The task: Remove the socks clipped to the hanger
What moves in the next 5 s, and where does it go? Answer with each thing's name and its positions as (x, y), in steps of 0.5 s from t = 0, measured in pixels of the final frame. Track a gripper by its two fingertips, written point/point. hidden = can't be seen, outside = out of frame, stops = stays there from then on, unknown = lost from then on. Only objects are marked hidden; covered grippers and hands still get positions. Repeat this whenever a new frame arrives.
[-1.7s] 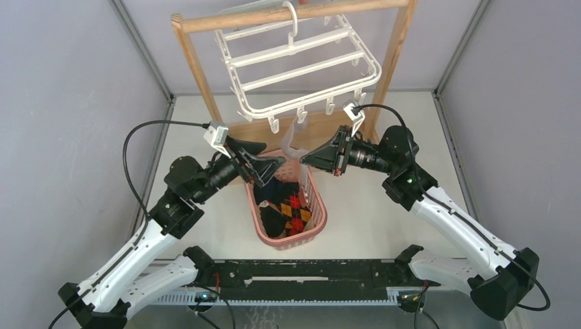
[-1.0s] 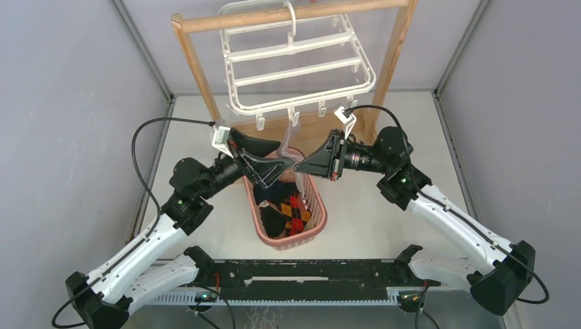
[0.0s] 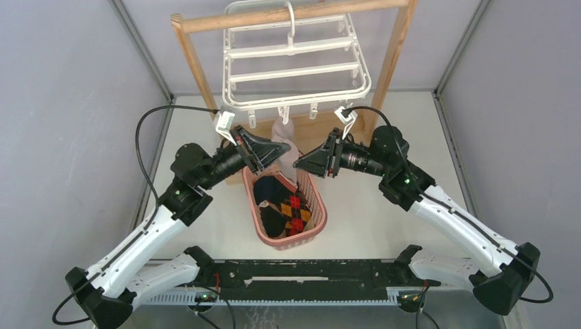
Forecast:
grey sock with red stripes: (286, 152) (281, 150) (277, 147) (274, 146) (279, 147) (288, 150) (293, 152) stops
robot's left gripper: (287, 144)/(288, 144) (276, 137)/(277, 137) (271, 139)/(272, 139) (274, 140)/(275, 140) (277, 134)/(280, 134) (266, 136)/(277, 136) (262, 131)/(276, 132) (261, 124)/(278, 125) (264, 115)/(279, 115) (264, 109)/(281, 111) (265, 105)/(279, 107)
robot's right gripper: (294, 164)/(297, 161) (291, 175)/(302, 165) (269, 181)/(286, 166) (269, 160)/(287, 147) (269, 163)/(269, 163) (280, 159)/(280, 159) (286, 165)/(286, 165) stops

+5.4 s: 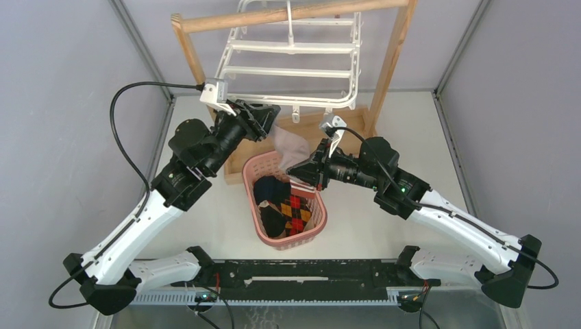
grey sock with red stripes: (292, 155) (297, 168) (299, 174) (298, 176) (294, 181) (284, 192) (278, 202) (275, 210) (276, 217) stops
robot's left gripper: (266, 104)/(278, 106) (273, 106)/(276, 106) (273, 108)/(277, 109) (263, 115)/(283, 119) (242, 118)/(268, 125) (233, 133)/(259, 139) (243, 139)/(270, 143) (245, 142)/(272, 145) (234, 138)/(252, 137) (224, 137)/(234, 134) (217, 123)/(225, 120)
robot's right gripper: (288, 169)/(288, 169) (288, 169)/(288, 169) (288, 169)/(288, 169) (288, 173)/(288, 173) (284, 178)/(284, 178) (273, 191)/(273, 191) (266, 203)/(266, 203) (267, 213)/(272, 208) (272, 216)/(281, 206) (281, 214)/(290, 204) (288, 216)/(297, 207)

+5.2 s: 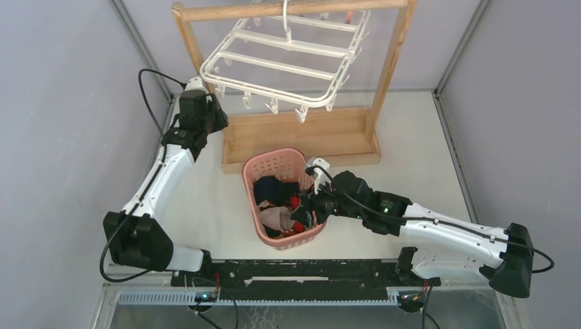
grey sock with red stripes: (279, 219) (279, 219) (279, 219) (280, 220) (279, 219) (281, 219) (287, 216) (294, 211) (303, 206) (312, 200) (320, 195)
pink plastic basket: (284, 199) (284, 199) (284, 199) (285, 200) (284, 199) (284, 198) (287, 194) (291, 190) (297, 186) (303, 183) (307, 181)
robot's left gripper: (217, 119)/(225, 116) (214, 110)/(231, 104) (215, 114)/(234, 108) (239, 129)/(258, 125) (248, 135)/(265, 133) (246, 142)/(264, 139) (244, 146)/(261, 144) (246, 159)/(262, 158) (250, 171)/(267, 170) (253, 182)/(270, 182) (261, 190)/(278, 190)
robot's right gripper: (290, 217)/(299, 207) (298, 219)/(308, 209) (306, 231)/(317, 221) (311, 236)/(323, 226) (312, 228)/(326, 220) (321, 209)/(333, 205) (320, 196)/(326, 193) (325, 181)/(330, 178) (329, 163)/(335, 160) (320, 155)/(326, 151) (314, 148)/(321, 144)

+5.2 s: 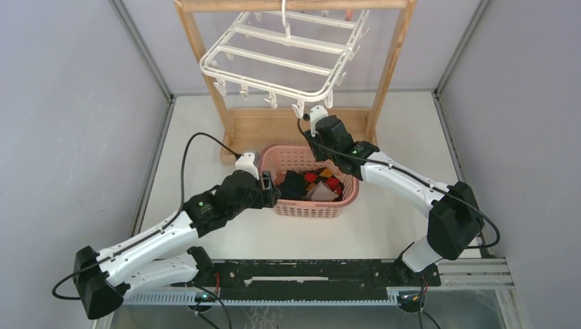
robot's left gripper: (262, 192)/(279, 193) (246, 186)/(271, 188) (207, 152)/(237, 151) (172, 148)/(201, 137) (181, 167)/(207, 157) (181, 170)/(206, 161) (182, 166)/(207, 158) (183, 163)/(209, 157) (184, 163)/(209, 157) (181, 163)/(206, 155) (180, 162)/(205, 154)
robot's right gripper: (314, 148)/(321, 144) (312, 146)/(334, 135) (337, 139)/(364, 131) (383, 138)/(412, 141) (390, 150)/(418, 156) (389, 162)/(415, 167) (392, 157)/(417, 163) (383, 157)/(408, 160) stops

